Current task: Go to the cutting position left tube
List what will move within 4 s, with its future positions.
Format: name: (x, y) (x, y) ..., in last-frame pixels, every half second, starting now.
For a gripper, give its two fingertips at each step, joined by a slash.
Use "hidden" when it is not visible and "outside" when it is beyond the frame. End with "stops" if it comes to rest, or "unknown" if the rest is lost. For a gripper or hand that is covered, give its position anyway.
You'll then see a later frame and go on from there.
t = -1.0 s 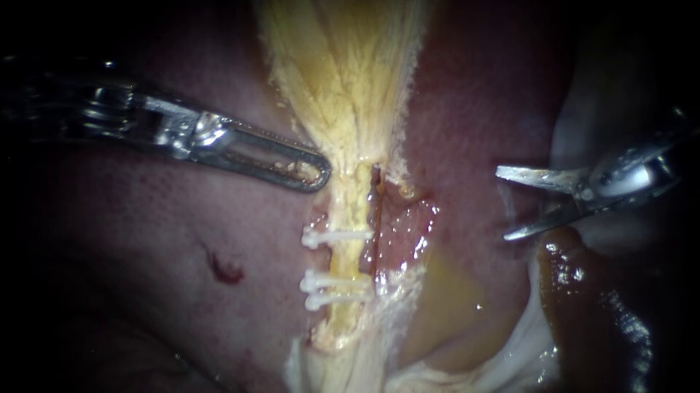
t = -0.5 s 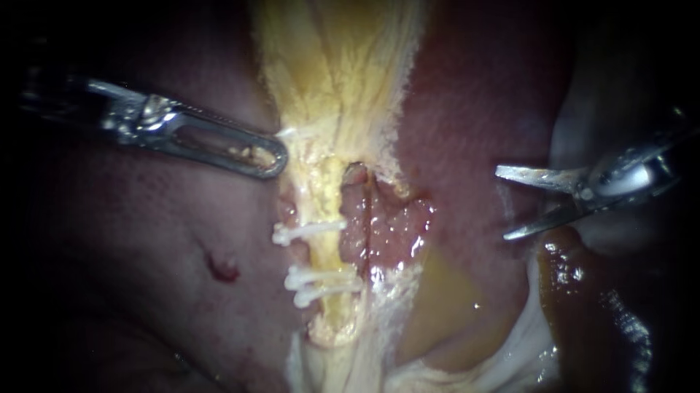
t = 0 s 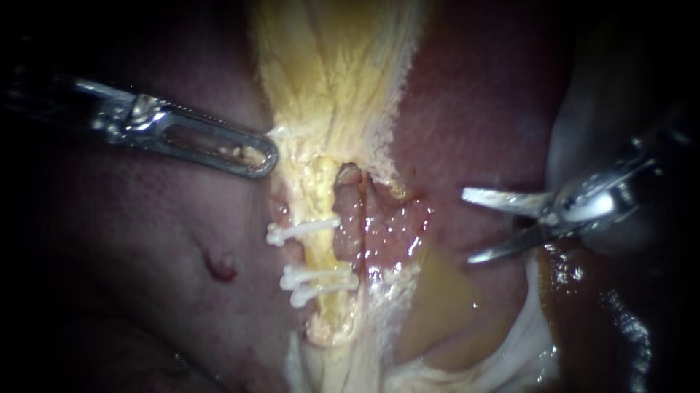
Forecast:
left gripper: (276, 160)/(273, 151) (279, 162)/(277, 152) (282, 163)/(279, 153) (283, 163)/(281, 153) (284, 163)/(282, 153) (285, 164)/(283, 154) (287, 164)/(285, 154) stops
right gripper: (463, 193)/(467, 262) (394, 245)/(397, 309) (353, 241)/(354, 301) (338, 234)/(334, 291) (333, 232)/(323, 288) (328, 230)/(313, 285) (317, 237)/(298, 290) (306, 242)/(284, 293) (297, 242)/(272, 293)

